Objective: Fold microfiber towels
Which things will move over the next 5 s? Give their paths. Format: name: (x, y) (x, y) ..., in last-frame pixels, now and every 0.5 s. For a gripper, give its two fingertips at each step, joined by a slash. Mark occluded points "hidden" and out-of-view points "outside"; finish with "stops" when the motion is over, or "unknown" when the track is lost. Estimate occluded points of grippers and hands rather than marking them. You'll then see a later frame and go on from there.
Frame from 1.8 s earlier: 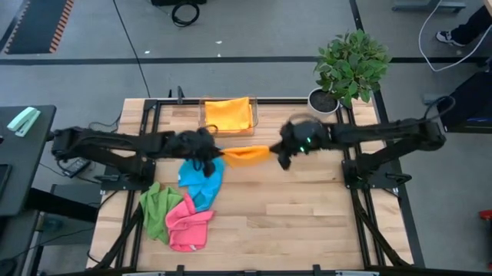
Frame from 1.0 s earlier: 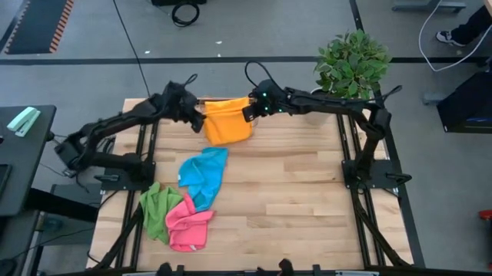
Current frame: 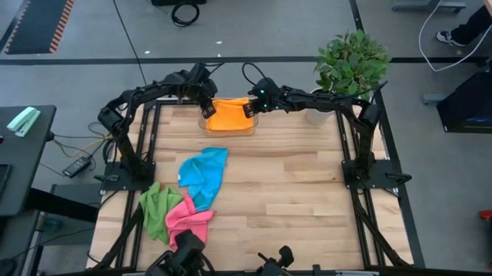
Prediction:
pink towel: (188, 225) (188, 225) (188, 225) (188, 225) (188, 225) (188, 225) (188, 225) (188, 225) (189, 224) (210, 206) (232, 183)
robot's left gripper: (211, 104)/(211, 105) (210, 104)/(211, 106) (213, 90)/(215, 93) (215, 102)/(215, 103) (207, 104)/(207, 104) (187, 158)/(187, 158) (190, 193)/(193, 197) (183, 202)/(190, 204) (182, 208)/(182, 208) (221, 178)/(221, 178) (223, 171)/(223, 171)
robot's right gripper: (251, 106)/(251, 106) (248, 100)/(254, 97) (245, 106)/(246, 106) (243, 104)/(243, 104) (246, 97)/(246, 97) (256, 156)/(256, 156) (281, 190)/(281, 190) (293, 207)/(293, 207) (293, 208)/(293, 208) (284, 190)/(284, 189) (271, 181)/(273, 173)

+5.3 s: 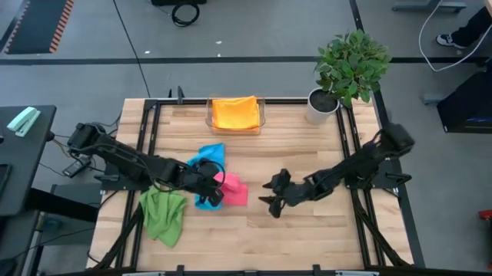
pink towel: (229, 189) (230, 189) (230, 189) (231, 189) (236, 182) (243, 173) (247, 170) (248, 169) (252, 167) (259, 163) (261, 153)
robot's left gripper: (222, 184)/(222, 184) (223, 187)/(223, 187) (223, 186)/(224, 187) (223, 185)/(225, 186) (216, 174)/(221, 181) (237, 195)/(242, 201) (257, 195)/(261, 197) (250, 196)/(255, 197) (251, 193)/(256, 194) (250, 194)/(250, 195) (236, 151)/(236, 151)
robot's right gripper: (259, 197)/(263, 186) (241, 198)/(244, 185) (240, 193)/(242, 184) (238, 186)/(238, 186) (259, 159)/(259, 159) (263, 146)/(263, 146) (269, 148)/(269, 148) (270, 146)/(270, 146) (269, 146)/(269, 146) (272, 143)/(272, 143) (290, 114)/(290, 114)

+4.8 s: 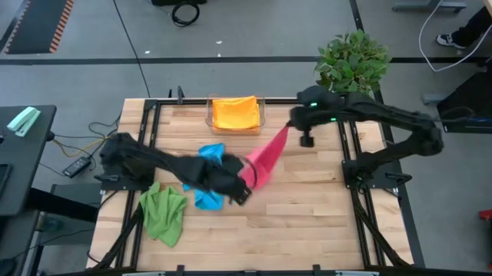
pink towel: (263, 161) (263, 164) (269, 200) (274, 216) (274, 216) (274, 216) (274, 211) (274, 206) (274, 202) stops
robot's left gripper: (240, 180)/(241, 180) (235, 146)/(235, 146) (238, 230)/(237, 231) (239, 244)/(238, 256) (242, 241)/(244, 252) (243, 242)/(245, 249) (243, 250)/(243, 251) (242, 205)/(242, 205) (240, 189)/(240, 190) (236, 184)/(239, 188) (249, 190)/(251, 195)
robot's right gripper: (286, 126)/(286, 126) (303, 134)/(303, 134) (312, 217)/(312, 217) (313, 235)/(313, 235) (313, 235)/(313, 235) (313, 235)/(313, 235) (318, 239)/(318, 239) (308, 196)/(308, 196) (309, 185)/(309, 185) (305, 182)/(307, 179) (302, 198)/(304, 195)

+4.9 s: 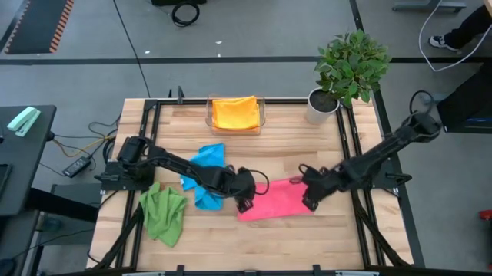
pink towel: (274, 199) (276, 201) (281, 207) stops
robot's left gripper: (242, 184)/(245, 191) (257, 205)/(257, 205) (273, 200)/(273, 201) (277, 177)/(280, 178) (276, 179)/(282, 182) (276, 187)/(281, 190) (280, 187)/(280, 187) (274, 188)/(275, 188) (269, 189)/(270, 189) (268, 179)/(273, 182) (270, 198)/(272, 202)
robot's right gripper: (303, 195)/(307, 189) (300, 190)/(300, 190) (300, 191)/(300, 191) (304, 201)/(304, 201) (303, 200)/(303, 200) (302, 200)/(302, 200) (302, 200)/(302, 200) (302, 196)/(302, 196) (301, 194)/(301, 194) (300, 195)/(300, 195) (294, 215)/(294, 215)

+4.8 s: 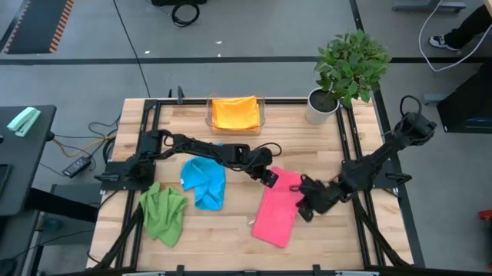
pink towel: (279, 206) (281, 208) (281, 210) (281, 211) (281, 211) (281, 211) (282, 211) (284, 212) (286, 213) (285, 207) (284, 205)
robot's left gripper: (267, 180)/(272, 183) (269, 223)/(269, 223) (263, 225)/(263, 226) (256, 244)/(254, 246) (258, 228)/(250, 235) (260, 231)/(252, 236) (257, 234)/(255, 236) (261, 238)/(261, 238) (273, 211)/(273, 211) (273, 193)/(274, 194) (273, 183)/(276, 189)
robot's right gripper: (297, 204)/(297, 204) (286, 233)/(286, 233) (286, 244)/(286, 244) (294, 254)/(293, 250) (291, 258)/(287, 244) (287, 258)/(283, 246) (287, 252)/(286, 248) (291, 255)/(291, 253) (308, 214)/(309, 212) (304, 204)/(305, 202) (306, 198)/(311, 192)

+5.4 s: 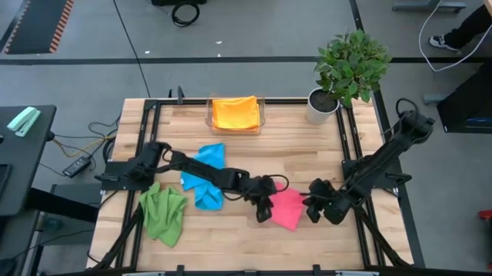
pink towel: (284, 205) (286, 204) (286, 204) (286, 204) (286, 204) (286, 204) (287, 204) (283, 199) (269, 172) (252, 144) (236, 121)
robot's left gripper: (272, 207)/(272, 209) (269, 208)/(269, 209) (271, 191)/(271, 192) (256, 207)/(263, 212) (258, 205)/(267, 208) (260, 204)/(269, 206) (267, 205)/(273, 208) (270, 204)/(270, 204) (264, 184)/(265, 184) (235, 131)/(235, 131) (222, 116)/(222, 116)
robot's right gripper: (303, 203)/(303, 202) (304, 198)/(304, 198) (305, 193)/(305, 193) (310, 198)/(315, 194) (304, 196)/(311, 191) (299, 196)/(306, 191) (302, 194)/(305, 192) (301, 190)/(301, 190) (281, 171)/(281, 171) (261, 121)/(261, 121) (242, 100)/(243, 100)

